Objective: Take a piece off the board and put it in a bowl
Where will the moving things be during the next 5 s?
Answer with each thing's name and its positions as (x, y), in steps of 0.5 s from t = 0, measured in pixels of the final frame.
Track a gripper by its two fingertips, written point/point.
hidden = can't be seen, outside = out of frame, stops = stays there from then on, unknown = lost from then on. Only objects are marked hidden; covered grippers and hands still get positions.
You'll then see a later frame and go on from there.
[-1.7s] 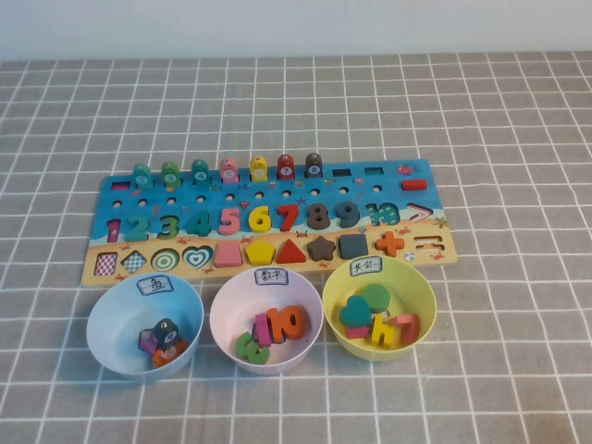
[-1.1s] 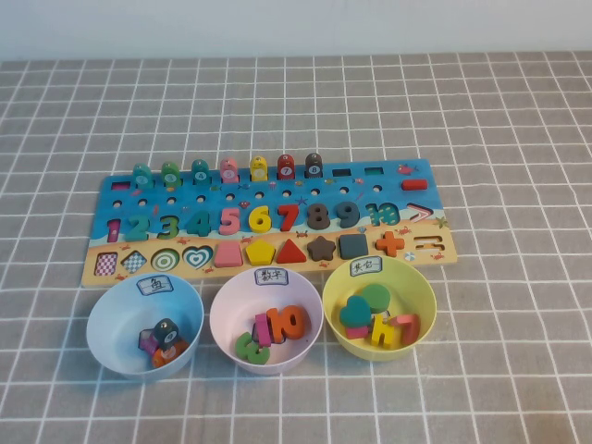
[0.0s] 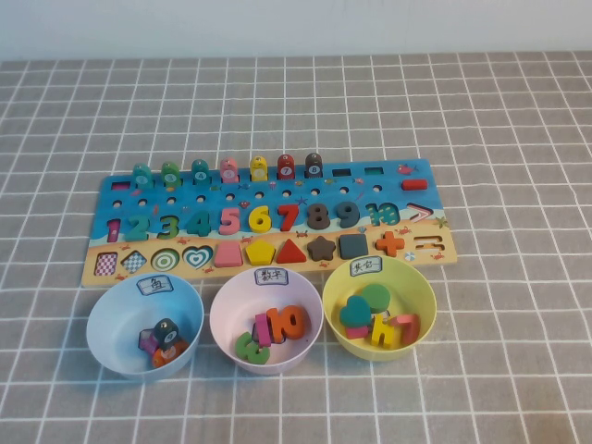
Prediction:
robot's left gripper: outside outside (23, 284)/(23, 284) (117, 218)/(117, 218) (133, 215)/(133, 215) (121, 218)/(151, 218) (118, 232)/(147, 232) (121, 230)/(151, 230) (125, 233)/(150, 233) stops

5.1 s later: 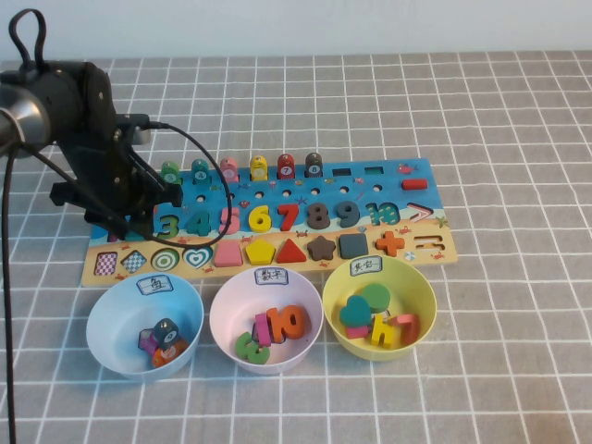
teal number 2 piece: (137, 228) (138, 242) (140, 257) (142, 272) hidden hidden hidden hidden hidden hidden hidden
robot's left gripper: (128, 233)/(146, 233) (125, 220)/(144, 220) (120, 203)/(140, 205) (132, 267)/(154, 273) (214, 314)/(234, 326) (229, 332)/(246, 345) (233, 324)/(251, 334) (238, 334)/(255, 344) (241, 333)/(258, 342) (245, 326)/(262, 336) (251, 317)/(267, 328)

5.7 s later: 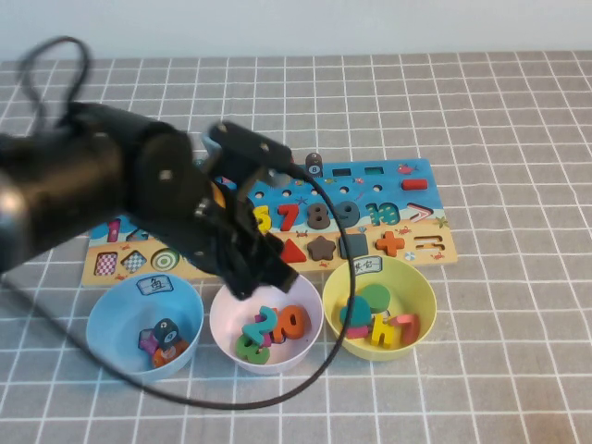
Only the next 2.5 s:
robot's left gripper: (244, 259)/(270, 274) (144, 256)/(144, 257) (86, 324)/(87, 325) (74, 341)/(74, 341) outside outside

